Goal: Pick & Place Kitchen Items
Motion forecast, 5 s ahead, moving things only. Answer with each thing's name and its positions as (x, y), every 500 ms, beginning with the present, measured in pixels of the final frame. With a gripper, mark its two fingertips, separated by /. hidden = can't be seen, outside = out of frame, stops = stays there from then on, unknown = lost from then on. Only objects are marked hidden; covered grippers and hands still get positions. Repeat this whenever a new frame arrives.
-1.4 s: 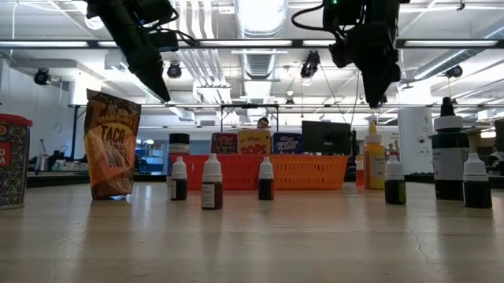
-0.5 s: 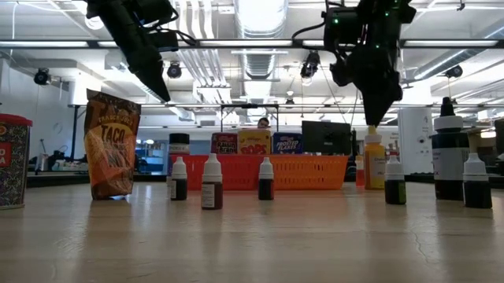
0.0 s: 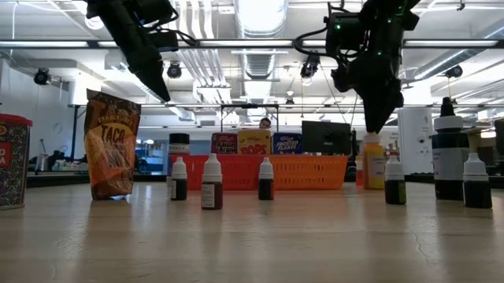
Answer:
yellow squeeze bottle: (374, 160) (371, 160) (367, 160) (365, 160) (365, 160) (366, 160) (367, 160) (357, 156) (332, 146) (306, 136) (286, 139)
red plastic basket: (217, 172) (217, 172) (217, 172) (217, 172) (217, 172) (217, 172) (217, 172) (215, 172) (212, 172) (208, 172) (206, 172)
robot's right gripper: (371, 134)/(374, 136) (366, 133)/(367, 134) (366, 132)/(367, 133) (366, 131)/(369, 134) (359, 129)/(363, 132) (361, 131)/(364, 133) (363, 134)/(366, 136) (371, 128)/(372, 129) (335, 79)/(336, 81) (313, 99)/(314, 101) (279, 113)/(280, 114)

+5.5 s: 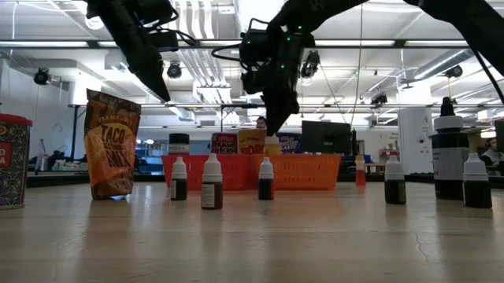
robot's right gripper: (270, 135)/(271, 136) (270, 137)/(272, 139) (265, 119)/(268, 122) (262, 70)/(262, 75) (256, 74)/(255, 79) (261, 97)/(260, 105) (254, 100)/(254, 108) (255, 104)/(255, 110) (264, 132)/(265, 138) (259, 146)/(261, 151) (258, 155)/(260, 160)

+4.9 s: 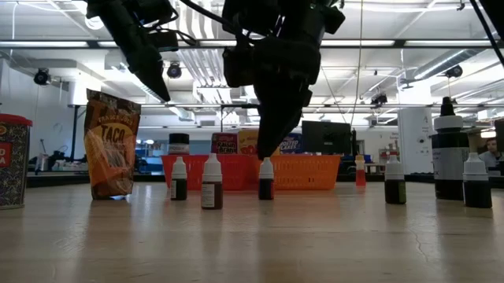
yellow squeeze bottle: (271, 160) (271, 160) (271, 160) (271, 160) (271, 160) (271, 160) (271, 160) (271, 160) (273, 159) (276, 158) (282, 159)
dark dropper bottle with red label: (266, 180) (266, 180) (266, 180) (268, 179) (277, 164) (286, 115) (306, 147) (314, 164) (317, 170) (319, 173) (321, 173)
orange plastic basket: (298, 172) (298, 172) (298, 172) (298, 172) (298, 172) (298, 172) (298, 172) (298, 172) (298, 172) (299, 171) (308, 172)
robot's right gripper: (262, 155)/(264, 159) (264, 167)/(265, 170) (262, 169)/(263, 171) (263, 170)/(264, 171) (281, 160)/(281, 161) (284, 103)/(284, 105) (301, 135)/(302, 136) (312, 161)/(314, 161) (313, 167)/(314, 167) (315, 171)/(317, 172) (314, 165)/(317, 166)

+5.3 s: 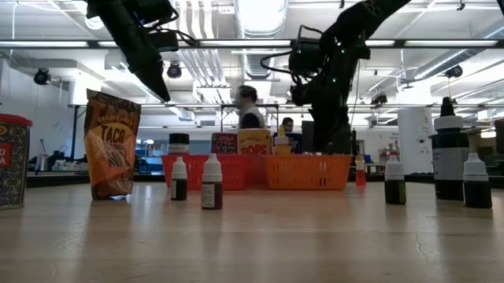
orange-red dropper bottle: (360, 172) (360, 172) (360, 172) (360, 172) (359, 172) (359, 172) (359, 172) (358, 172) (361, 148) (335, 111) (310, 131)
robot's right gripper: (316, 150)/(319, 152) (333, 125)/(335, 126) (350, 142)/(356, 143) (354, 153)/(362, 154) (354, 162)/(360, 162) (357, 162)/(359, 162) (357, 162)/(360, 162) (356, 162)/(359, 162) (362, 141)/(364, 142) (338, 91)/(340, 92) (310, 120)/(312, 121)

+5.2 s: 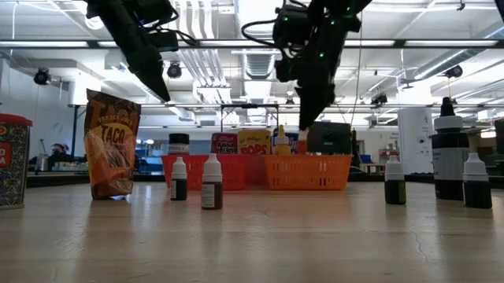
orange-red dropper bottle: (302, 142) (297, 155) (296, 161) (298, 169) stops
robot's right gripper: (302, 130)/(303, 131) (297, 143)/(298, 144) (298, 151)/(300, 151) (298, 155)/(300, 155) (300, 158)/(302, 158) (297, 158)/(301, 159) (300, 148)/(304, 149) (297, 121)/(300, 123) (314, 90)/(315, 92) (334, 59)/(334, 60) (390, 74)/(391, 78)

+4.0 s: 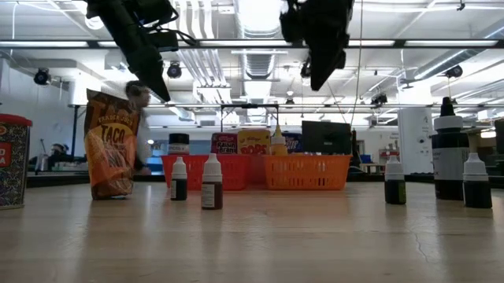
dark dropper bottle with green label: (395, 182) (395, 182) (395, 182) (395, 182) (395, 182) (395, 182) (394, 182) (368, 159) (324, 121) (323, 134) (330, 162)
robot's right gripper: (315, 88)/(316, 90) (337, 58)/(338, 60) (394, 76)/(396, 81) (404, 107)/(406, 115) (397, 134)/(392, 138) (402, 169)/(394, 170) (397, 171)/(393, 171) (389, 144)/(387, 145) (325, 115)/(326, 116) (324, 130)/(324, 131) (328, 157)/(328, 157)

